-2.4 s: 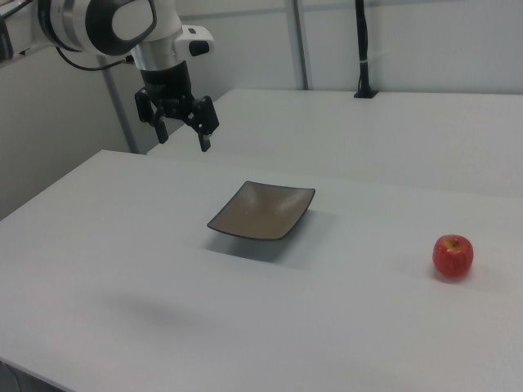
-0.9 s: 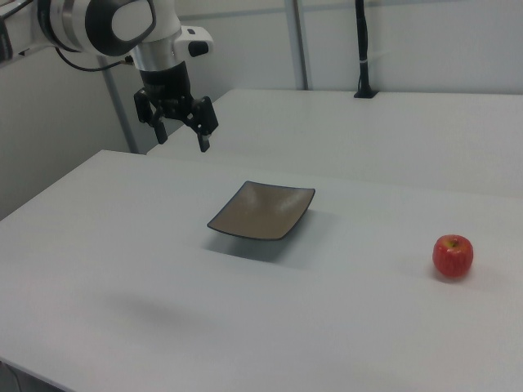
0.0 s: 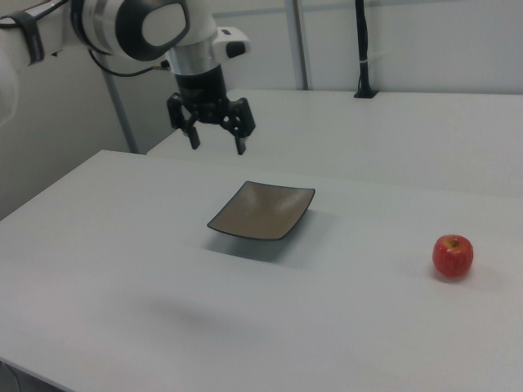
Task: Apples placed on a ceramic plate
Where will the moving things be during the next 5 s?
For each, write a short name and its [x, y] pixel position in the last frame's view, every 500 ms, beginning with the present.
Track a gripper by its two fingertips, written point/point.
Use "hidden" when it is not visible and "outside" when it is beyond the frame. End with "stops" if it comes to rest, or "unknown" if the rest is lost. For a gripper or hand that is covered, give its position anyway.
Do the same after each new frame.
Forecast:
red apple: [453, 256] [453, 256] [453, 256] [453, 256] [453, 256] [453, 256] [452, 255] [450, 253] [440, 231] [415, 178] [377, 158]
gripper: [240, 152]/[198, 148] [307, 137]/[264, 135] [377, 146]/[334, 142] [427, 177]/[386, 171] [454, 212]/[414, 203] [468, 237]/[429, 227] [470, 257]/[431, 246] [468, 264]/[431, 253] [471, 253]/[441, 244] [456, 190]/[426, 183] [359, 141]/[329, 135]

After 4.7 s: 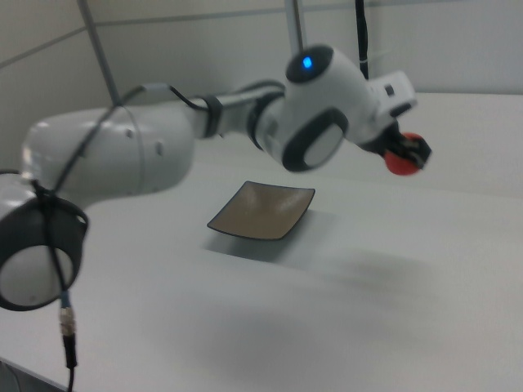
red apple: [404, 154] [355, 162] [305, 171] [257, 180] [259, 194] [262, 208] stops
gripper: [420, 164]/[389, 157] [315, 143]/[285, 137] [261, 160]/[233, 156] [271, 187]/[246, 184] [277, 206]/[253, 204] [277, 213]/[252, 211] [279, 206]/[248, 204] [266, 159]/[234, 156] [235, 128]/[200, 121] [191, 139]/[159, 126] [163, 160]/[131, 150]

